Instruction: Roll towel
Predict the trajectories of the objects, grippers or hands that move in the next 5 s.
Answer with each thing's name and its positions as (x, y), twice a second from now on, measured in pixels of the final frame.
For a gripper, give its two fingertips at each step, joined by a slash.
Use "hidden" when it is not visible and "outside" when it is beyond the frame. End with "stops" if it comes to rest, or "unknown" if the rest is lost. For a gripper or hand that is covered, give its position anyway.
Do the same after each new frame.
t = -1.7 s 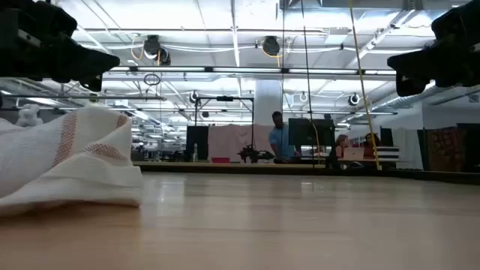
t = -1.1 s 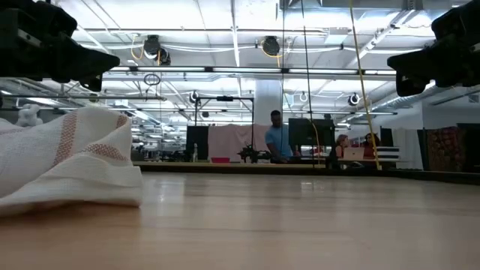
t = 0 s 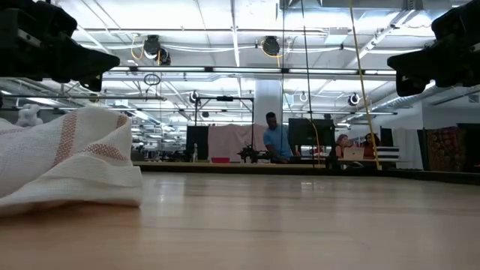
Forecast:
robot's left gripper: (118, 65)/(117, 64) (118, 65)/(117, 64) (118, 65)/(117, 64) (118, 65)/(117, 64) (118, 65)/(117, 64) (118, 65)/(117, 64) (118, 64)/(118, 64) (118, 24)/(118, 23) outside outside outside
robot's right gripper: (387, 63)/(387, 63) (387, 63)/(387, 63) (387, 63)/(387, 63) (387, 63)/(387, 63) (387, 63)/(387, 63) (387, 63)/(387, 63) (387, 63)/(387, 63) (387, 63)/(387, 63) (387, 63)/(387, 63) (382, 64)/(382, 64) (381, 30)/(381, 30)

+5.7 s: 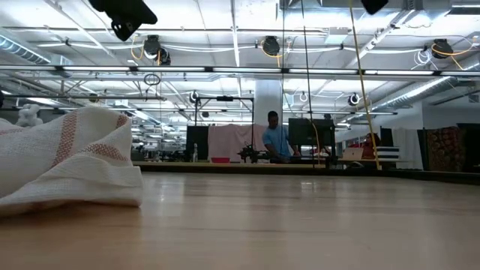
white towel with red stripes: (56, 162) (56, 162) (56, 162) (57, 162) (63, 161) (69, 160) (89, 155) (168, 135) (226, 127) (237, 131) (236, 132)
robot's left gripper: (155, 23)/(155, 22) (154, 75)/(154, 74) (97, 132)/(100, 129) (80, 137)/(84, 137) (65, 159)/(71, 164) (63, 163)/(63, 163) (135, 127)/(135, 127) (208, 25)/(209, 25) outside outside outside
robot's right gripper: outside (330, 88)/(330, 88) (331, 127)/(331, 127) (302, 116)/(302, 116) (293, 112)/(293, 112) (289, 113)/(289, 113) (289, 112)/(289, 112) (287, 112)/(287, 112) (275, 55)/(275, 55) (303, 52)/(303, 52) (310, 120)/(310, 120)

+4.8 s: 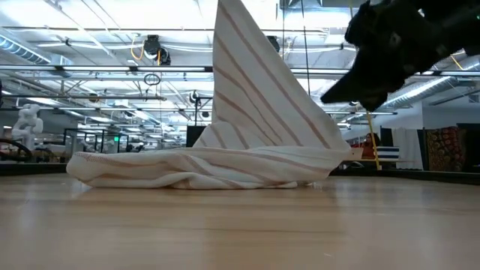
white towel with red stripes: (239, 131) (233, 134) (228, 136) (224, 138) (226, 139) (229, 140) (242, 146) (259, 155) (265, 161) (269, 165) (270, 166)
robot's left gripper: outside outside outside outside outside outside (251, 23)/(252, 23) (242, 51)/(247, 48) (222, 100)/(221, 106) (199, 135)/(196, 138) (175, 166)/(168, 171)
robot's right gripper: (320, 102)/(320, 102) (298, 138)/(300, 140) (287, 140)/(287, 141) (298, 112)/(298, 112) (315, 149)/(316, 149) (313, 180)/(314, 180) (352, 152)/(351, 152) (389, 164)/(389, 164) (398, 171)/(398, 171) (387, 162)/(384, 163) (337, 89)/(326, 106)

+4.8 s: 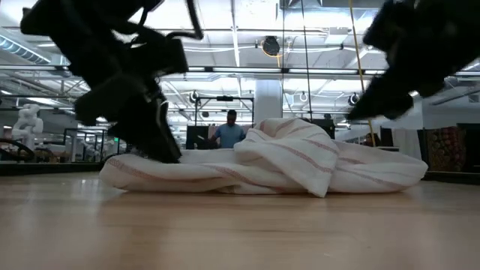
white towel with red stripes: (270, 166) (270, 166) (270, 166) (270, 164) (270, 163) (267, 157) (255, 137) (253, 126) (259, 121) (268, 121) (274, 131)
robot's left gripper: (178, 159)/(174, 167) (184, 141)/(183, 141) (229, 108)/(229, 108) (236, 102)/(236, 101) (258, 147)/(258, 167) (277, 126)/(277, 127) (260, 62)/(260, 62) (264, 53)/(265, 52) (264, 54)/(265, 54) (261, 61)/(265, 55) (272, 36)/(277, 35)
robot's right gripper: (355, 104)/(346, 117) (355, 139)/(331, 136) (309, 160)/(299, 145) (299, 107)/(299, 107) (312, 115)/(312, 115) (318, 125)/(317, 125) (335, 105)/(328, 102) (314, 81)/(303, 64) (290, 73)/(289, 72) (291, 52)/(291, 52) (285, 71)/(285, 72)

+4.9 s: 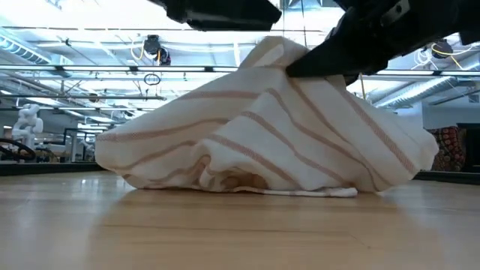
white towel with red stripes: (274, 130) (274, 135) (274, 137) (284, 143) (294, 150) (290, 158) (289, 160) (293, 162) (311, 151) (323, 136) (319, 135)
robot's left gripper: (270, 26)/(276, 20) (272, 49)/(276, 54) (279, 61)/(280, 62) outside outside outside outside (237, 41)/(240, 34) (222, 124)/(225, 126) (205, 144)/(205, 145) (149, 185)/(139, 190)
robot's right gripper: (287, 72)/(287, 73) (287, 80)/(287, 81) (289, 82)/(289, 82) (305, 71)/(297, 77) (310, 17)/(305, 26) outside/(285, 5) (277, 3)/(278, 6) (292, 7)/(292, 7) outside outside outside

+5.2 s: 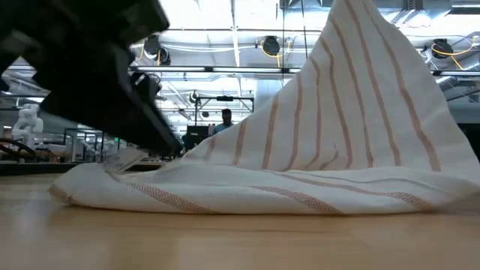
white towel with red stripes: (315, 139) (315, 138) (314, 139) (311, 146) (309, 147) (301, 153) (294, 162) (294, 162) (296, 158) (292, 155) (289, 154)
robot's left gripper: (182, 146)/(172, 147) (226, 123)/(227, 124) outside outside outside outside (292, 4)/(292, 4) (291, 8)/outside outside outside outside
robot's right gripper: outside outside outside outside (305, 5)/(305, 5) (306, 17)/(307, 18) (308, 23)/(308, 23) (309, 26)/(309, 26) (309, 29)/(310, 29) (351, 63)/(347, 69) (352, 149)/(355, 139)

